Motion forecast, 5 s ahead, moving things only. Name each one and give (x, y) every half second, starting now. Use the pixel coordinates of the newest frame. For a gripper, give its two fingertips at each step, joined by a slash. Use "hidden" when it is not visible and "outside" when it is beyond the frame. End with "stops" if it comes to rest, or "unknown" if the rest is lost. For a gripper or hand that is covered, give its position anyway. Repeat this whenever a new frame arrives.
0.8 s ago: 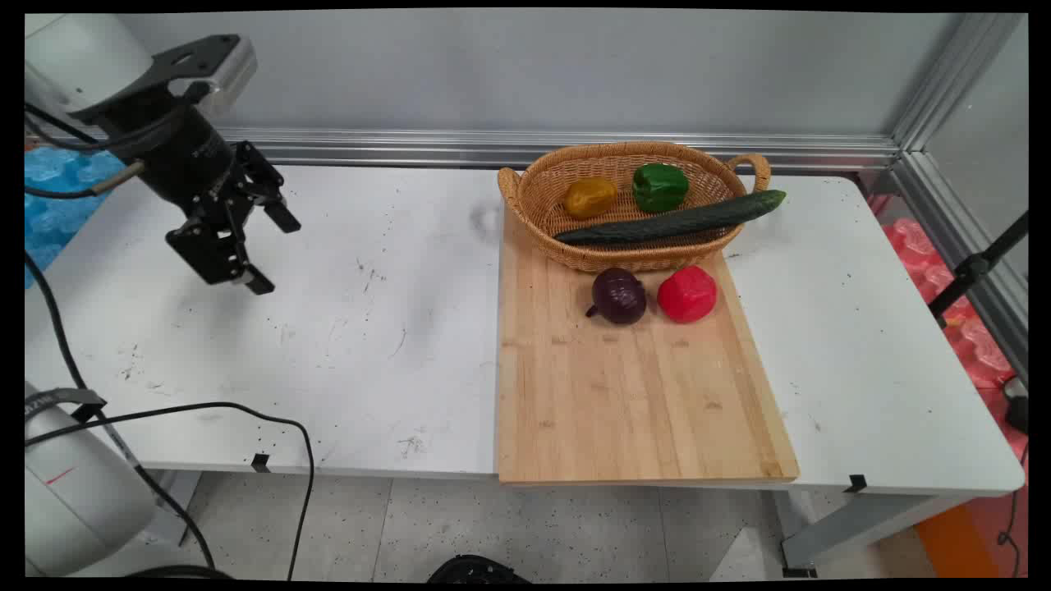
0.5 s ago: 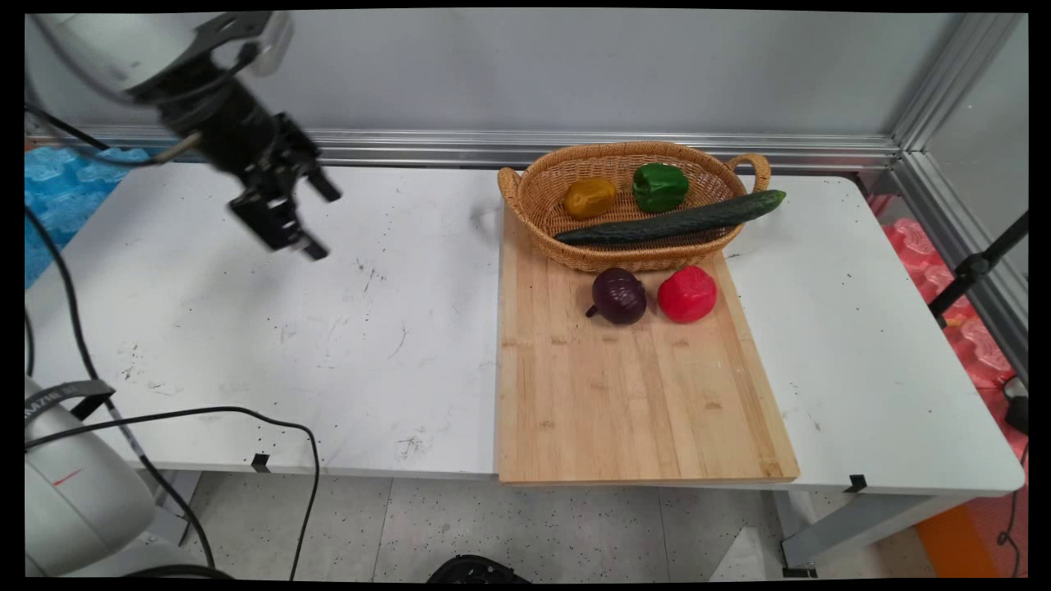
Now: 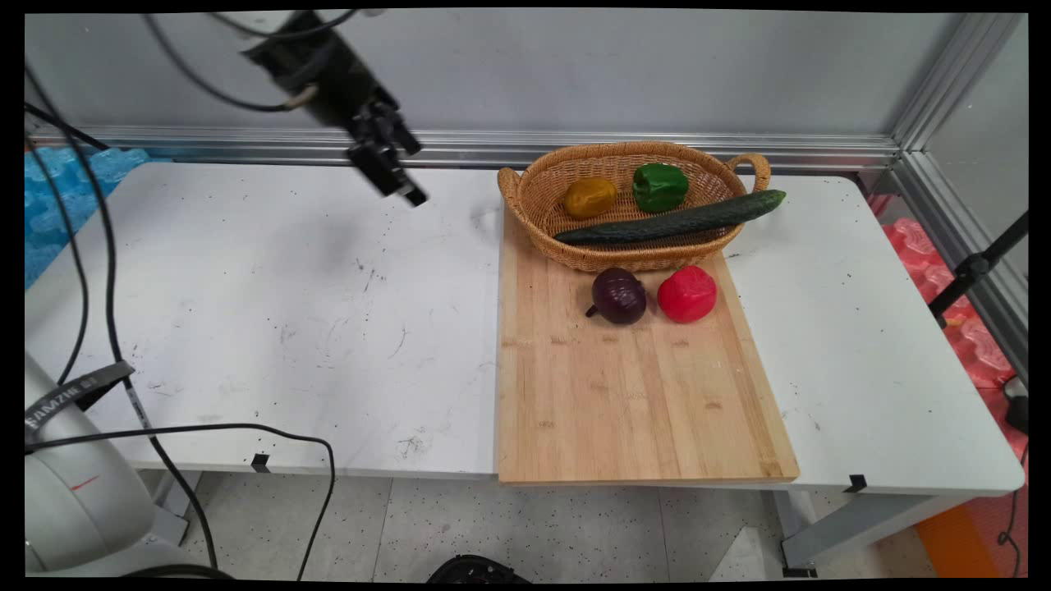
yellow potato: (590, 197) (590, 197) (590, 197) (590, 197) (590, 190) (591, 184) (593, 172) (599, 148) (611, 182) (637, 248) (659, 306)
robot gripper: (419, 200)/(415, 149) (504, 174)/(485, 131) (559, 173)/(538, 139) (583, 186)/(569, 159) (589, 187)/(575, 162) (594, 189)/(582, 164) (600, 185)/(588, 160) (607, 164)/(596, 139) (616, 202)/(611, 169) (628, 270)/(639, 234) (651, 328)/(658, 292)

